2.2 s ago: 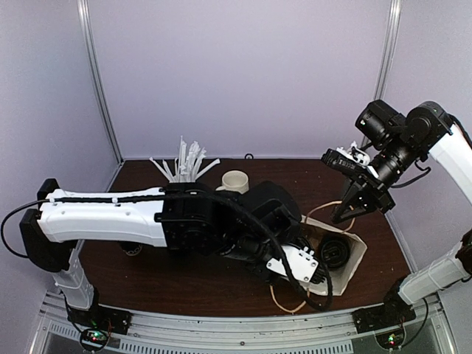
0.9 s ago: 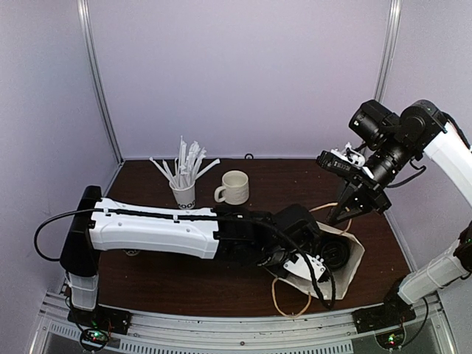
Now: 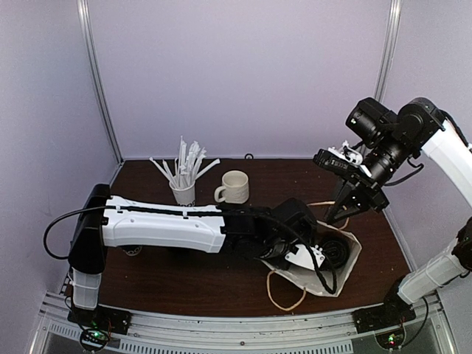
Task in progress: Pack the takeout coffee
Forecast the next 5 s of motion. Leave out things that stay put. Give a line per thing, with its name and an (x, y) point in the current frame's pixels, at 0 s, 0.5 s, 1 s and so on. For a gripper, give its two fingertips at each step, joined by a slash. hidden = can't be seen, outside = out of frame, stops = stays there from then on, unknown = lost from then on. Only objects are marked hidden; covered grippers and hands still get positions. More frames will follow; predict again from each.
cream paper bag: (314, 256) (313, 253) (314, 255) (314, 256) (313, 256) (312, 256) (304, 262) (295, 268) (300, 263) (313, 246) (323, 236)
coffee cup with black lid: (333, 251) (333, 253) (335, 255) (336, 257) (333, 257) (331, 259) (321, 265) (314, 270) (322, 264) (331, 252) (336, 245)
robot's left gripper: (303, 229)/(290, 253) (304, 228)/(292, 253) (307, 228)/(296, 253) (307, 230)/(297, 254) (306, 227)/(296, 251) (305, 227)/(296, 251) (302, 228)/(292, 252) (294, 233)/(283, 259) (294, 238)/(283, 263) (303, 228)/(294, 252) (312, 223)/(305, 246)
robot's right gripper: (326, 222)/(326, 222) (324, 219)/(324, 218) (338, 210)/(325, 191) (341, 176)/(343, 172) (331, 208)/(337, 206) (317, 226)/(323, 226) (305, 230)/(309, 232) (296, 237)/(298, 240) (302, 228)/(309, 230) (327, 199)/(335, 198) (336, 193)/(345, 191)

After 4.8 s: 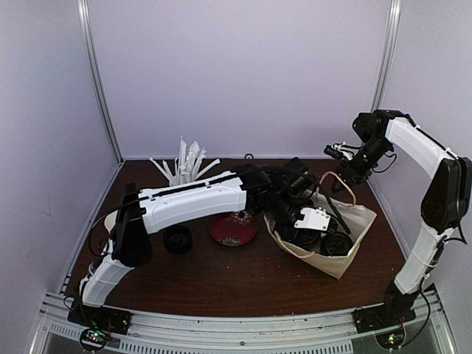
cream paper bag: (322, 235) (317, 238) (312, 240) (321, 237) (327, 232) (332, 226) stops
coffee cup with black lid: (336, 245) (331, 250) (326, 256) (330, 253) hidden hidden hidden hidden hidden hidden hidden
white wrapped straw: (168, 178) (168, 178) (168, 178) (168, 178) hidden hidden (168, 178) (168, 178) (167, 167) (189, 152) (225, 139)
robot's left gripper: (309, 222)/(302, 246) (315, 220)/(307, 249) (306, 216)/(299, 251) (317, 199)/(312, 236) (303, 144)/(314, 187) (209, 136)/(230, 153) (127, 159)/(144, 158) (144, 169)/(159, 165) (154, 158)/(155, 158) (125, 92)/(125, 92) (199, 93)/(199, 93)
robot's right gripper: (334, 191)/(342, 189) (337, 195)/(345, 192) (339, 192)/(347, 189) (342, 183)/(351, 181) (347, 175)/(356, 173) (348, 174)/(359, 173) stops

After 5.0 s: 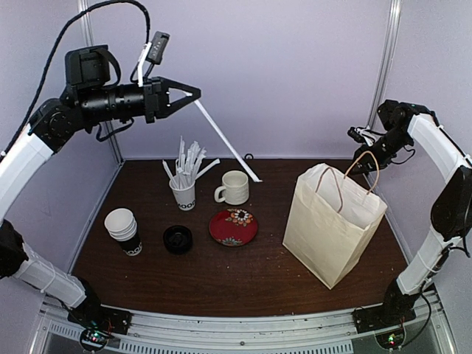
white wrapped straw: (225, 139) (291, 153) (326, 165) (352, 182) hidden hidden hidden hidden hidden hidden hidden
white wrapped straw: (173, 181) (173, 181) (173, 181) hidden (173, 181) (173, 181) (173, 181) (173, 182) (172, 181) (152, 154) (167, 121)
robot's left gripper: (199, 93)/(199, 93) (268, 107)/(268, 107) (301, 119)/(302, 119) (330, 162)/(340, 163) (253, 113)/(271, 122) (148, 155)/(166, 157) (149, 161)/(164, 158) (156, 164)/(168, 162) (161, 165)/(163, 164) (147, 140)/(148, 140) (116, 87)/(116, 87)

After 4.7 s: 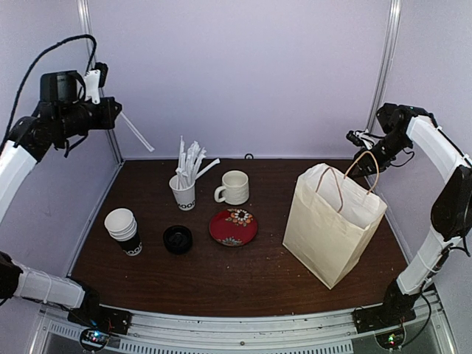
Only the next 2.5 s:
white wrapped straw: (136, 131) (194, 112) (279, 129) (333, 174) hidden hidden
robot's left gripper: (121, 108)/(121, 108) (155, 79)/(155, 79) (252, 99)/(252, 99) (309, 131)/(309, 131) (333, 175)/(338, 174) (288, 135)/(304, 139)
robot's right gripper: (350, 177)/(360, 175) (353, 173)/(363, 171) (353, 177)/(363, 174) (354, 178)/(364, 176) (354, 179)/(364, 176) (361, 169)/(373, 165)

